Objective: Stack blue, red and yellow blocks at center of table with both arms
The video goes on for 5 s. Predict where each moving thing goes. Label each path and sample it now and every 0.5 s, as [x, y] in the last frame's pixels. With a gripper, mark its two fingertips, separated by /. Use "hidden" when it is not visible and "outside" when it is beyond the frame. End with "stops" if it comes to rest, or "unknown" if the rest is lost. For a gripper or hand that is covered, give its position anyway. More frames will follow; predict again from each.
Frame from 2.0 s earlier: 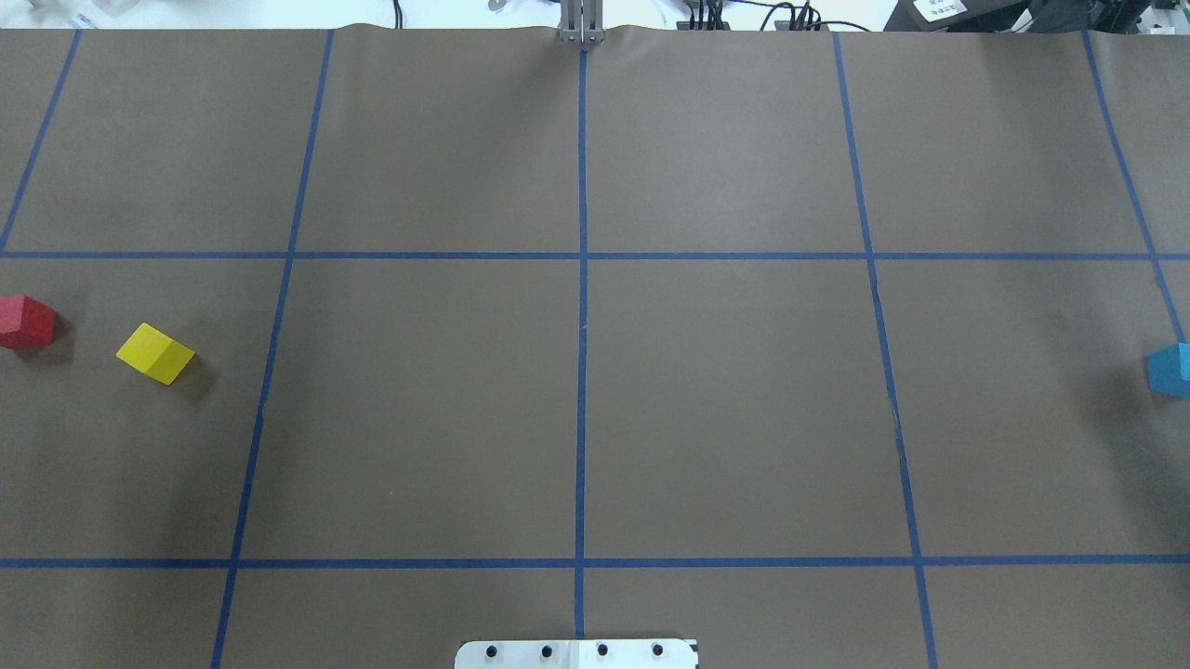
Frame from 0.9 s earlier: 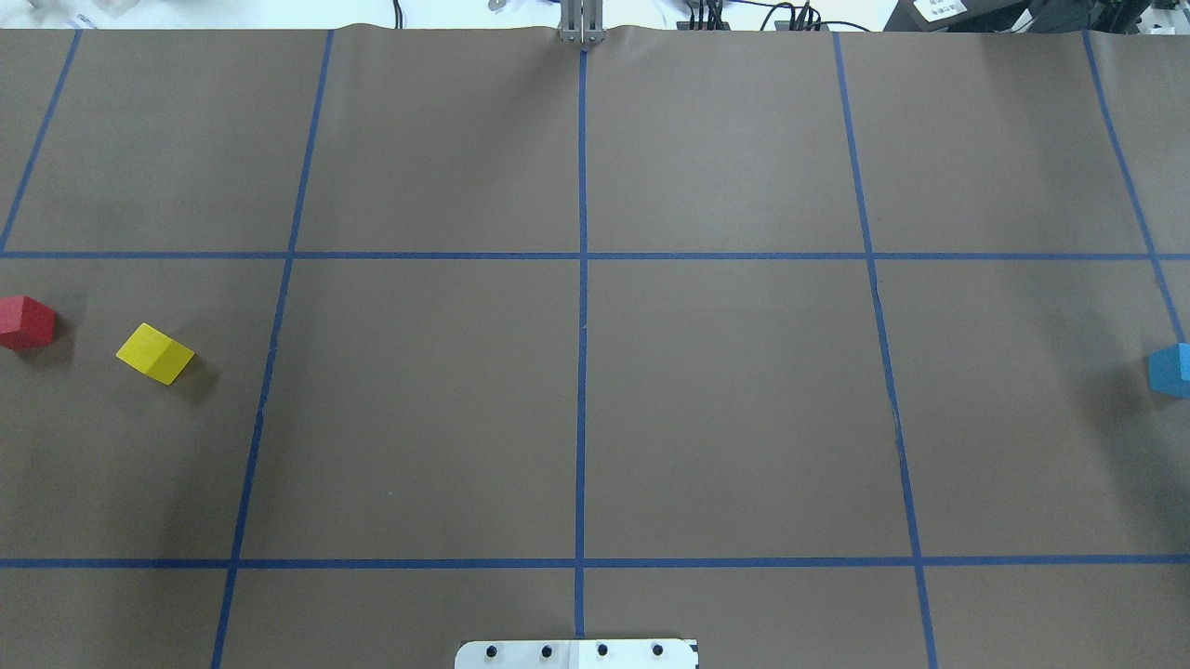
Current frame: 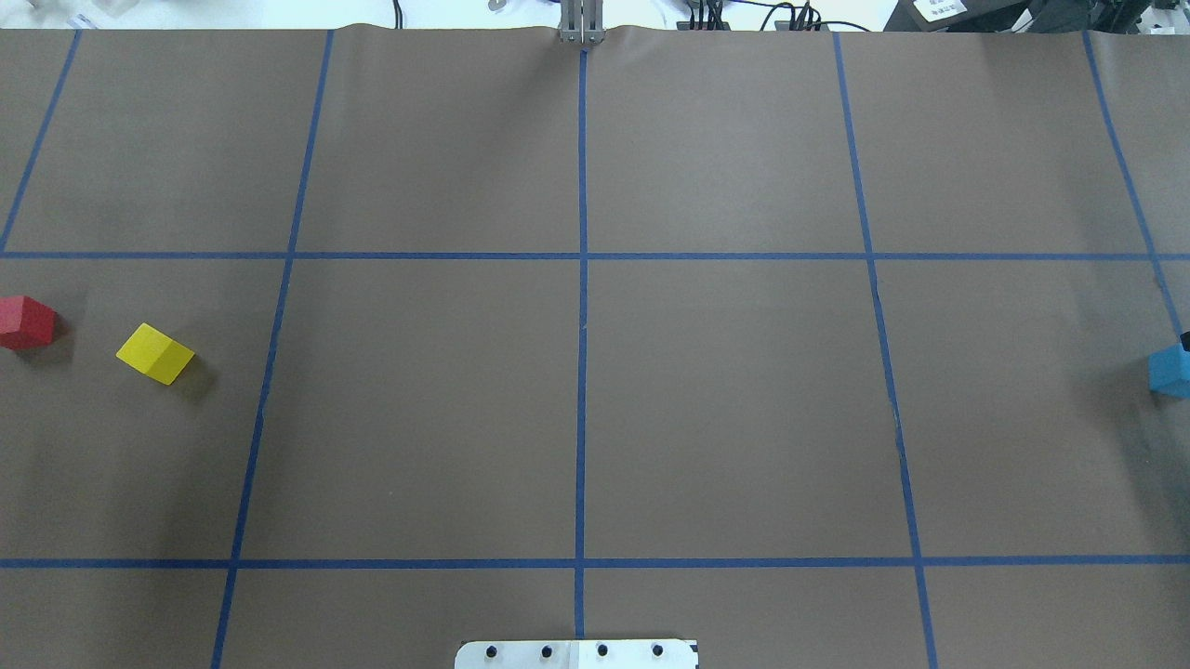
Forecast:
blue block: [1171, 370] [1173, 371] [1174, 373] [1172, 372] [1083, 347] [915, 302] [731, 279] [618, 304] [595, 315] stops
robot's right gripper: outside [1183, 361]/outside [1174, 362]/outside [1162, 363]/outside [1132, 340]/[1168, 347] [951, 277]/[985, 286] [708, 270]/[745, 279] [592, 298]/[630, 302] [574, 310]/[612, 311] stops

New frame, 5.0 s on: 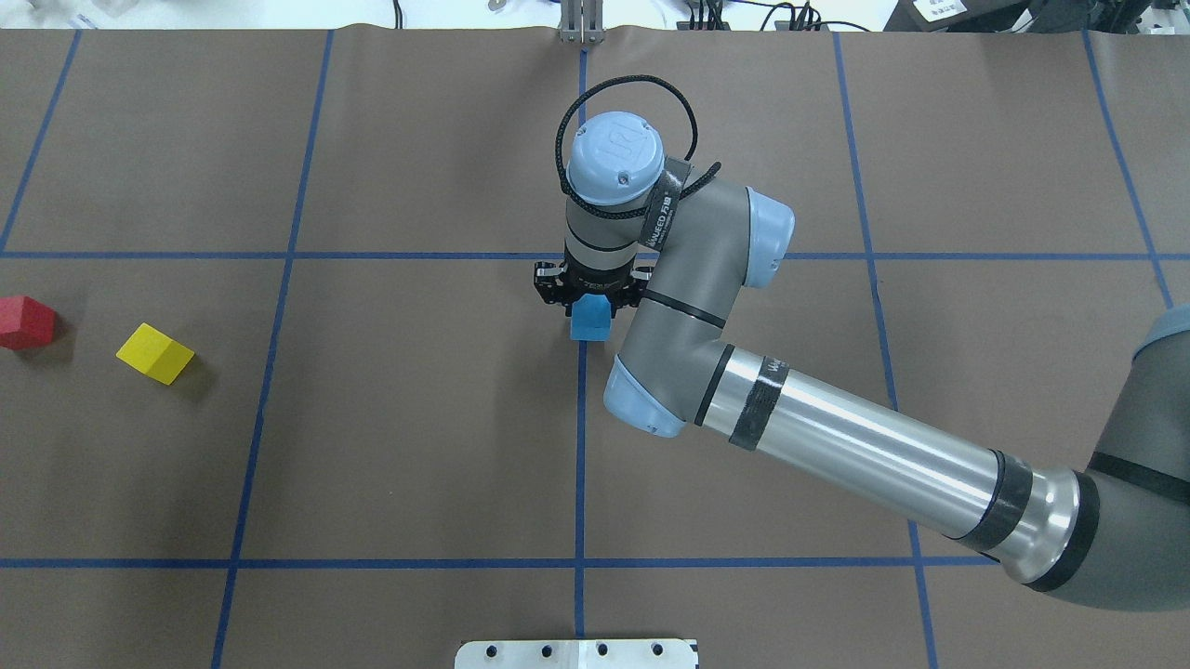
red block: [24, 322] [24, 322] [24, 322] [24, 322] [24, 322] [24, 322] [24, 322] [24, 324] [24, 325] [27, 322] [87, 312]
robot's left gripper: outside outside outside outside outside outside outside/[22, 314] outside/[43, 314] outside/[45, 319] outside/[47, 317] [57, 287]/[97, 281]
robot's right gripper: [570, 314]/[607, 315] [567, 318]/[604, 319] [556, 317]/[612, 317] [557, 283]/[628, 286] [666, 278]/[739, 286] [691, 286]/[763, 294] [693, 289]/[765, 297] [693, 292]/[764, 300] [690, 296]/[762, 303] [689, 297]/[761, 304] [731, 281]/[803, 290]

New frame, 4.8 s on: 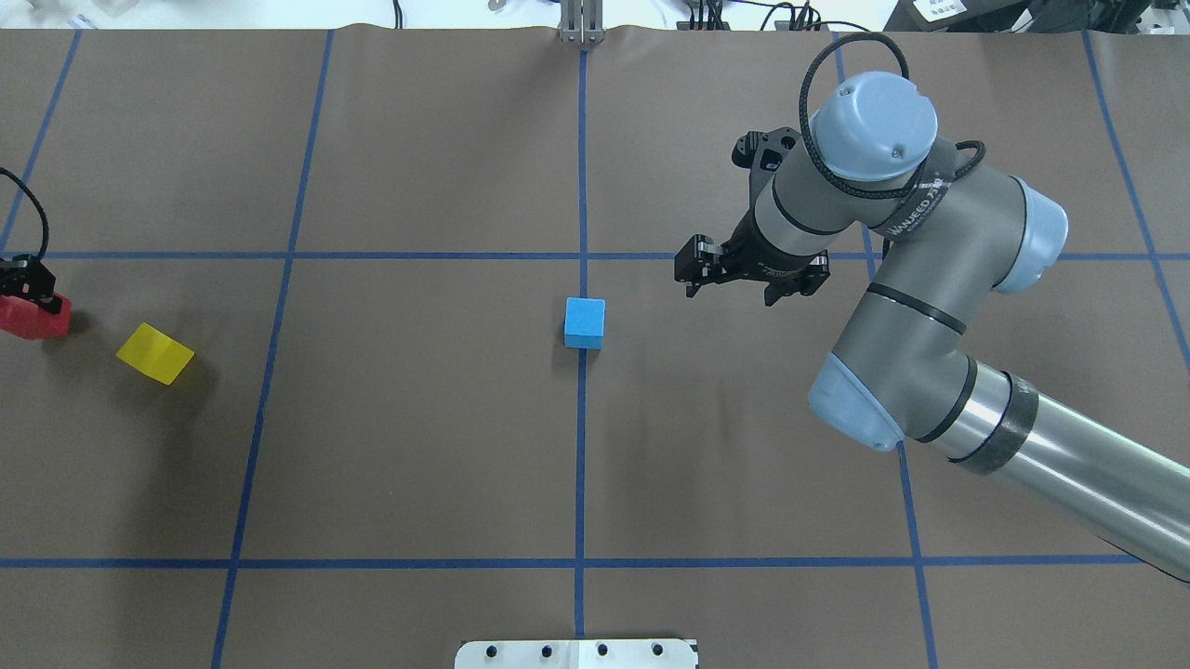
red block: [35, 316] [197, 303] [359, 290] [485, 282] [532, 288] [579, 293] [584, 302] stops
robot's left gripper: [36, 303]/[76, 299] [160, 241]/[205, 234] [405, 277]/[451, 273] [539, 259]/[581, 259] [560, 277]/[601, 279] [566, 292]/[607, 293] [566, 298]/[606, 300] stops
robot's right gripper: [706, 287]/[778, 295] [814, 265]/[886, 271] [941, 262]/[1013, 261] [966, 263]/[1037, 261] stops

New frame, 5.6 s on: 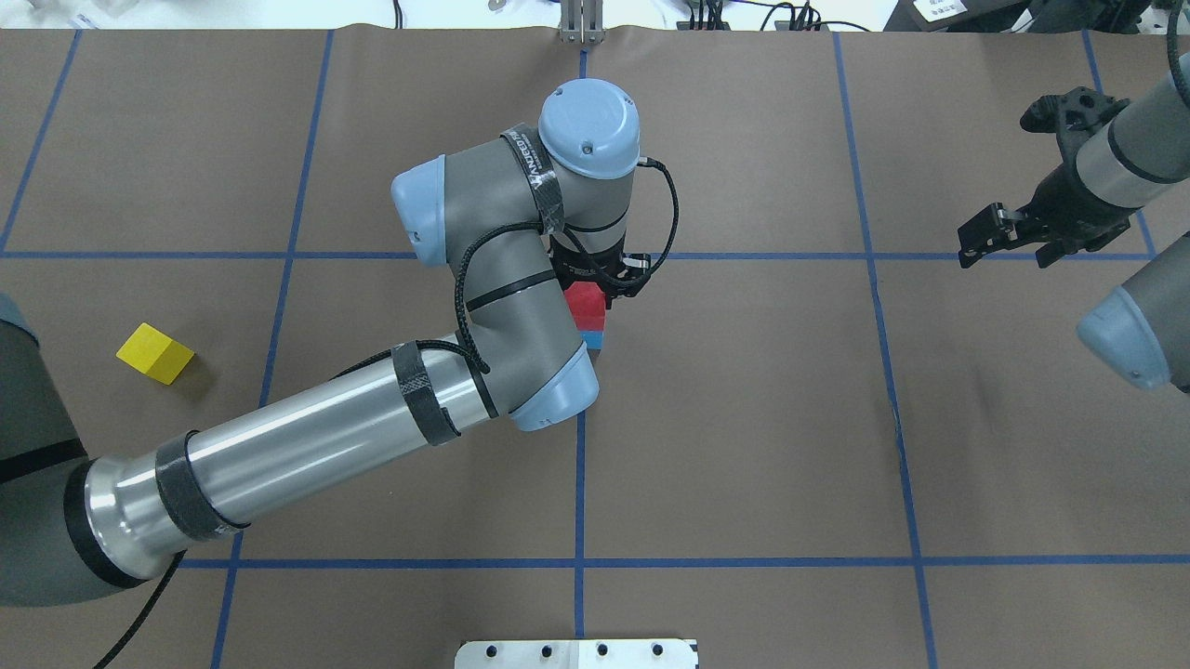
yellow block: [154, 353] [154, 353] [154, 353] [154, 353] [154, 353] [154, 353] [154, 353] [154, 353] [172, 346] [276, 313] [478, 276]
robot's left gripper: [566, 300]/[607, 303] [555, 294]/[627, 299] [431, 324]/[511, 331] [182, 315]/[256, 345] [104, 323]/[159, 357] [115, 319]/[168, 349] [125, 320]/[179, 347] [133, 333]/[186, 360] [151, 346]/[181, 362] [271, 307]/[310, 315] [464, 281]/[511, 282]
robot's right gripper: [964, 262]/[1036, 261] [963, 261]/[1035, 261] [963, 261]/[1035, 260] [962, 260]/[1034, 259] [962, 260]/[1034, 258] [961, 258]/[1033, 257] [960, 258]/[1032, 257] [960, 258]/[1032, 257] [960, 258]/[1032, 257] [969, 253]/[1041, 252] [996, 245]/[1069, 243]

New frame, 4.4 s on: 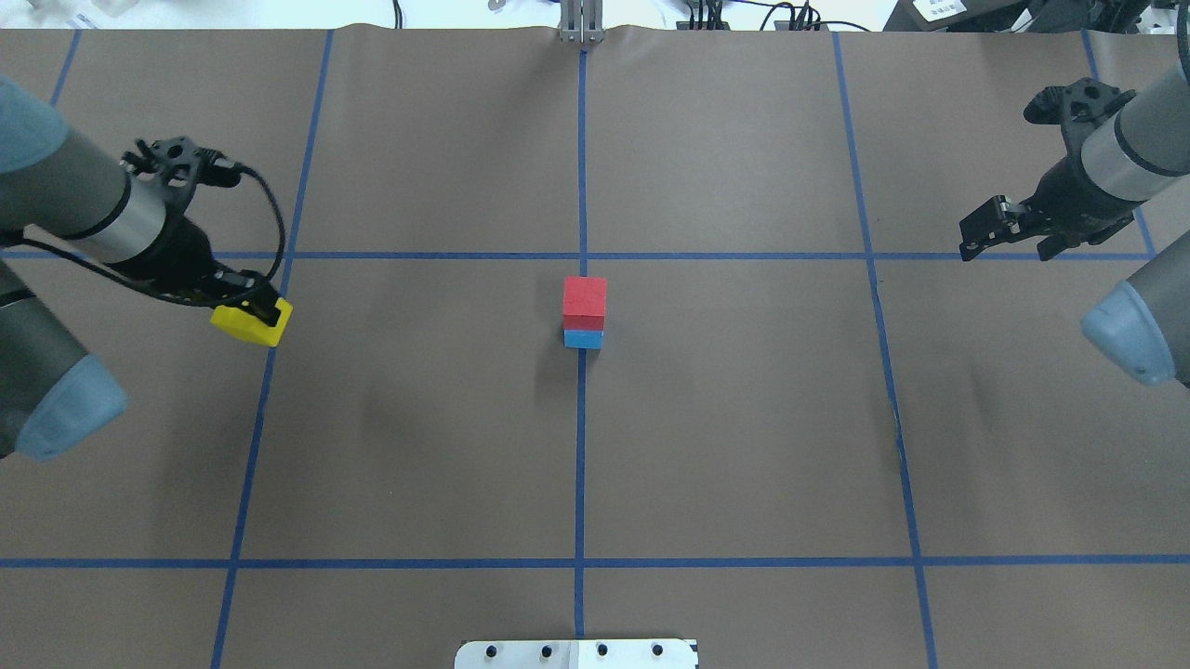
yellow block: [251, 318] [453, 280] [553, 260] [582, 271] [586, 280] stops
robot's left gripper: [241, 313]/[278, 322] [444, 288]/[491, 290] [537, 251]/[583, 251] [563, 271]/[607, 274] [566, 278]/[609, 281] [567, 278]/[610, 281] [564, 280]/[607, 283] [560, 283]/[602, 285] [558, 283]/[606, 286] [551, 281]/[627, 283] [478, 291]/[561, 295]
robot's right gripper: [966, 255]/[1038, 254] [993, 245]/[1065, 244] [1007, 244]/[1079, 241] [1009, 246]/[1081, 244] [1009, 247]/[1081, 244] [1009, 247]/[1082, 245] [1008, 246]/[1080, 244] [1007, 246]/[1079, 244] [1006, 245]/[1078, 242] [1005, 244]/[1077, 242] [1015, 251]/[1087, 250]

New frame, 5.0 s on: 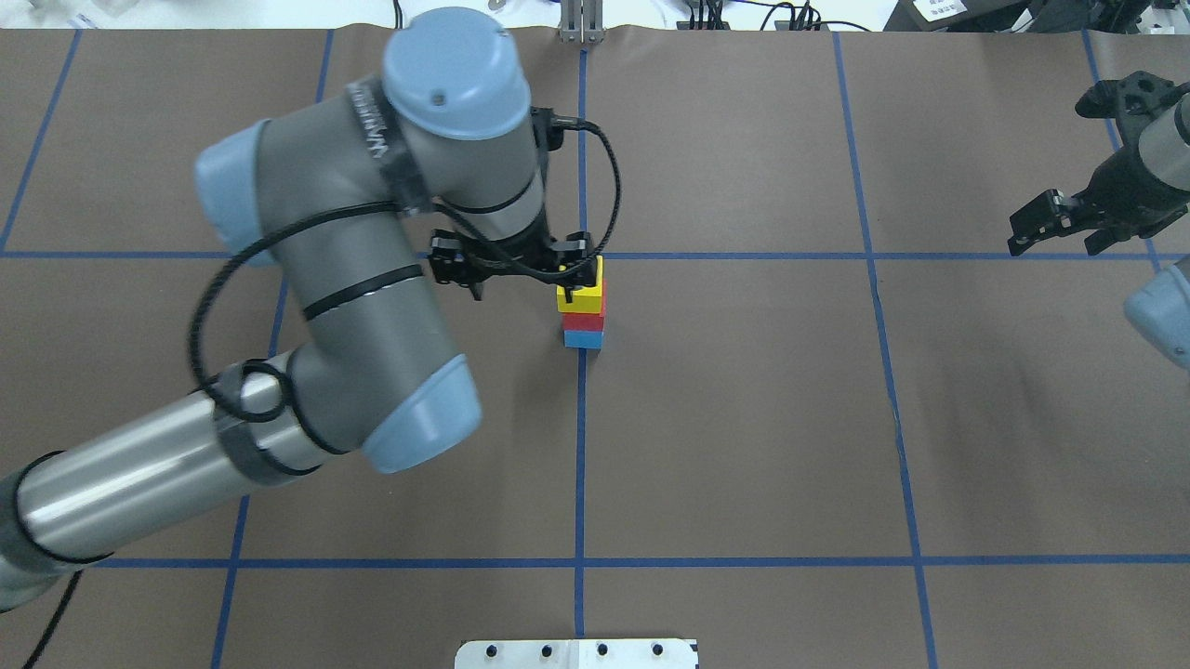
robot's left gripper: [489, 290]/[571, 294] [186, 246]/[263, 273] outside/[1, 236] outside outside outside outside stops
robot's right gripper: [1013, 250]/[1085, 249] [1048, 275]/[1118, 273] [1111, 279]/[1180, 278] [1182, 236]/outside [1188, 208]/outside outside outside stops

